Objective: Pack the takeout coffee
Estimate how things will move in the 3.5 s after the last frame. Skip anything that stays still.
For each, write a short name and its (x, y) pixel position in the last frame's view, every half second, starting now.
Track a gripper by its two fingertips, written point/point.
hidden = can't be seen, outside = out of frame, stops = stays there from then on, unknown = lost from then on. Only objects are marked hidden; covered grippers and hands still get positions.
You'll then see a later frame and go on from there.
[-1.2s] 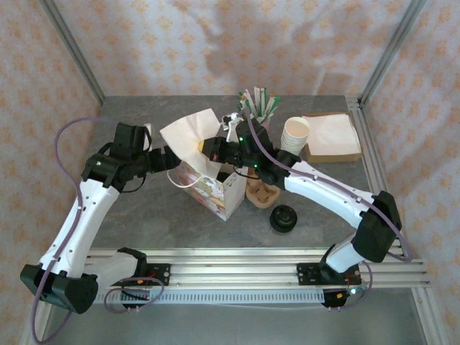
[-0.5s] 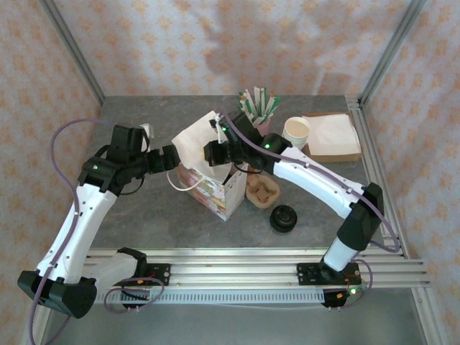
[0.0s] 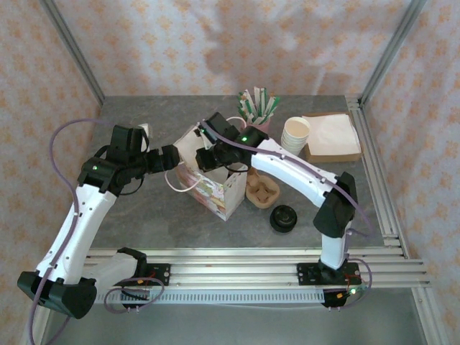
robot's left gripper: (148, 161)/(174, 155) (148, 160)/(174, 155) (147, 160)/(173, 155) (133, 147)/(162, 142) (99, 145)/(130, 133) (92, 165)/(116, 145) (114, 170)/(139, 159) (131, 167)/(156, 161)
robot's right gripper: (201, 162)/(204, 162) (197, 164)/(207, 161) (195, 143)/(208, 140) (210, 139)/(222, 136) (275, 123)/(304, 123) (352, 128)/(378, 146) (330, 163)/(354, 176) (321, 158)/(345, 167)

